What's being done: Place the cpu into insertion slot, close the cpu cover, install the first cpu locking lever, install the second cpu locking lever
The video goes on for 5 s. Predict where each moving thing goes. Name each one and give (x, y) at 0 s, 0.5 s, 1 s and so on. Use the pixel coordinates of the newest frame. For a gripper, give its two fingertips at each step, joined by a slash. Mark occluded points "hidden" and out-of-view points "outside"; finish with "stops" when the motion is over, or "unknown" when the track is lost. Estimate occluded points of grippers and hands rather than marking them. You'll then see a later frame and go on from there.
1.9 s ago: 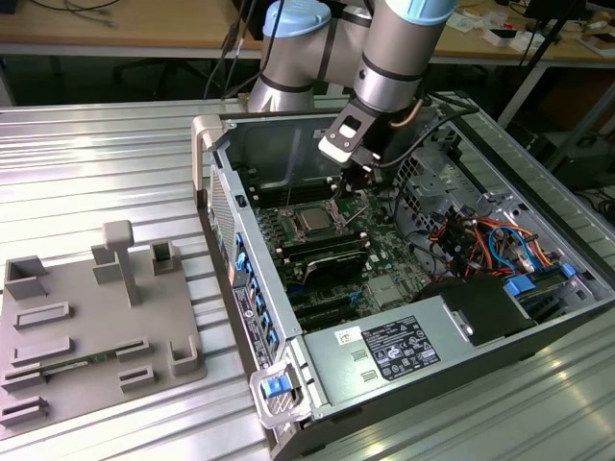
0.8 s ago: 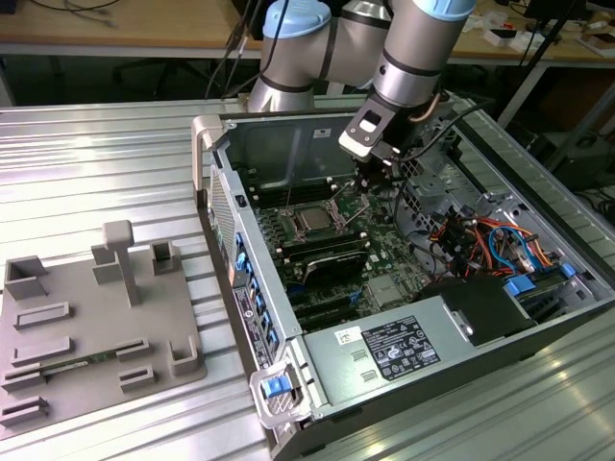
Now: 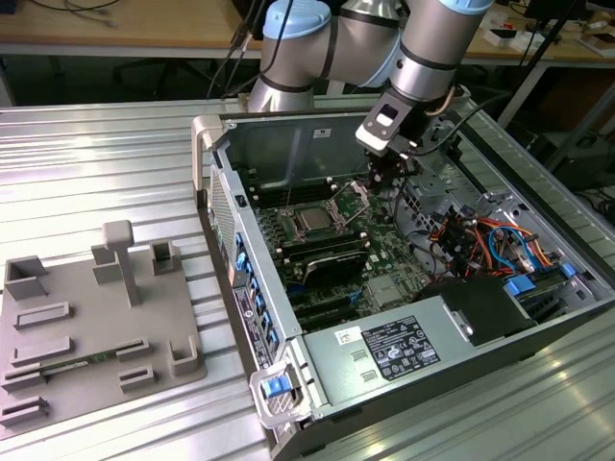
metal CPU socket cover: (350, 204) (350, 204) (350, 204) (350, 204) (350, 204) (347, 203) (344, 202) (341, 202) (338, 201) (328, 206) (319, 212)
gripper: (374, 181)/(374, 181) (383, 179)/(383, 179) (384, 180)/(384, 180) (382, 184)/(382, 184) (377, 186)/(377, 186) (371, 188)/(371, 187) (366, 188)/(366, 188) (361, 188)/(360, 188) (354, 189)/(354, 189) (349, 190)/(349, 190) (345, 191)/(345, 191)

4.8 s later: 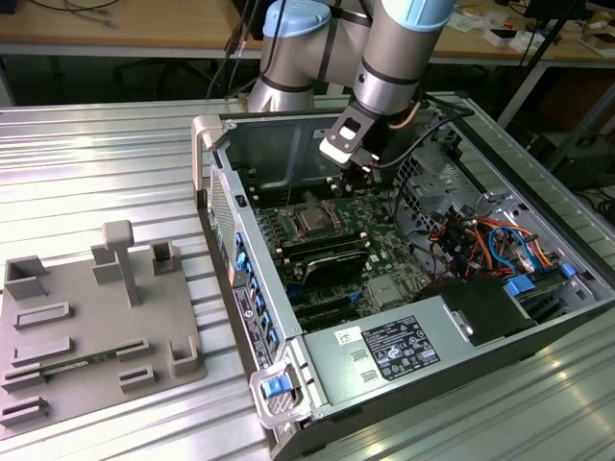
gripper: (347, 190)/(347, 190) (340, 192)/(340, 192) (325, 197)/(325, 197) (316, 201)/(316, 201) (308, 205)/(308, 205) (305, 210)/(305, 210) (303, 213)/(303, 212) (302, 213)/(302, 213) (303, 210)/(303, 209) (304, 208)/(304, 208) (310, 207)/(310, 207)

